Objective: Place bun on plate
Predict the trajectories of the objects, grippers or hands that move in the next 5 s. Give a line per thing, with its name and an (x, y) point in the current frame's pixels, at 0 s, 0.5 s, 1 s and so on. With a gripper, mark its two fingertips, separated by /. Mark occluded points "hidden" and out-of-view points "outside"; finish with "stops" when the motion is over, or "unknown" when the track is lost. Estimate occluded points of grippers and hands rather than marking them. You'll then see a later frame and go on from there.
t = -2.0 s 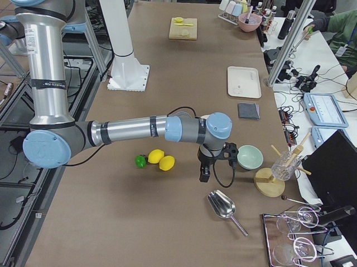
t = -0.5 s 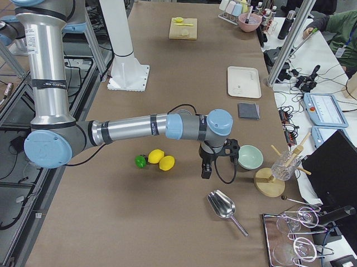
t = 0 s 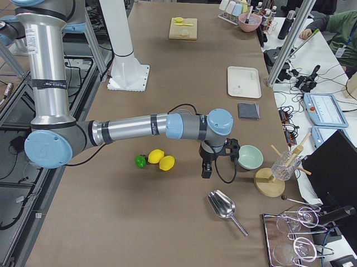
round cream plate: hidden hidden hidden (212, 130) (212, 130) (212, 130) (212, 130) (212, 130) (213, 125) (217, 112) (211, 95)
robot's right gripper: (204, 156)/(204, 175) (207, 150)/(208, 169) (214, 140)/(216, 157) (221, 137)/(224, 153) (220, 135)/(223, 151) (216, 134)/(219, 148) (212, 134)/(215, 148) (211, 138)/(212, 145) (215, 139)/(215, 139) (218, 126)/(218, 126) (209, 106)/(209, 107)

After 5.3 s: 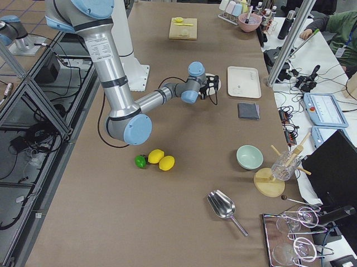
round cream plate: (207, 84) (203, 78) (199, 76) stops
robot's left gripper: outside outside outside outside/(206, 1) (198, 8)/(199, 12) (190, 20)/(192, 24) (186, 24)/(188, 28) (184, 27)/(184, 32) (183, 29)/(183, 33) stops
robot's right gripper: (205, 95)/(205, 95) (200, 84)/(200, 84) (196, 82)/(196, 83) (202, 77)/(201, 87) (211, 77)/(210, 89) (215, 78)/(214, 90) stops

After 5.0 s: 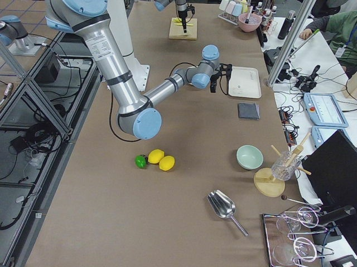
small pale bun: (186, 32) (192, 34) (201, 36) (202, 45) (198, 59) (195, 69) (194, 72) (194, 74) stops
robot's left gripper: (184, 30)/(184, 32) (188, 28)/(188, 29) (198, 32)/(198, 33) (201, 44)/(201, 45) (194, 62)/(194, 63) (193, 69)/(193, 70) (192, 71)/(192, 73) (191, 72)/(191, 74) (192, 74)/(192, 76) (193, 71)/(193, 76) (204, 54)/(203, 61)
robot's right gripper: (216, 79)/(214, 91) (216, 79)/(214, 91) (215, 80)/(213, 93) (214, 82)/(212, 94) (216, 83)/(215, 96) (222, 98)/(221, 113) (222, 120)/(222, 135) (217, 139)/(217, 155) (220, 144)/(220, 161) (222, 146)/(222, 163) (222, 147)/(222, 164)

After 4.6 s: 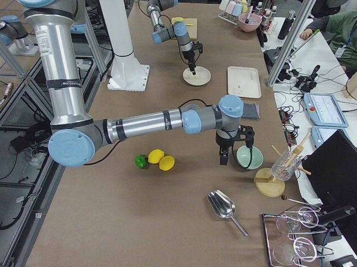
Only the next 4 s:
robot's left gripper: (194, 67)/(194, 74) (209, 48)/(208, 55) (217, 30)/(219, 35) (214, 7)/(214, 13) outside outside stops
robot's right gripper: (222, 146)/(222, 163) (222, 148)/(222, 164) (222, 147)/(222, 164) (222, 148)/(221, 165) (220, 150)/(220, 167) (211, 161)/(211, 180) (207, 167)/(206, 187) stops

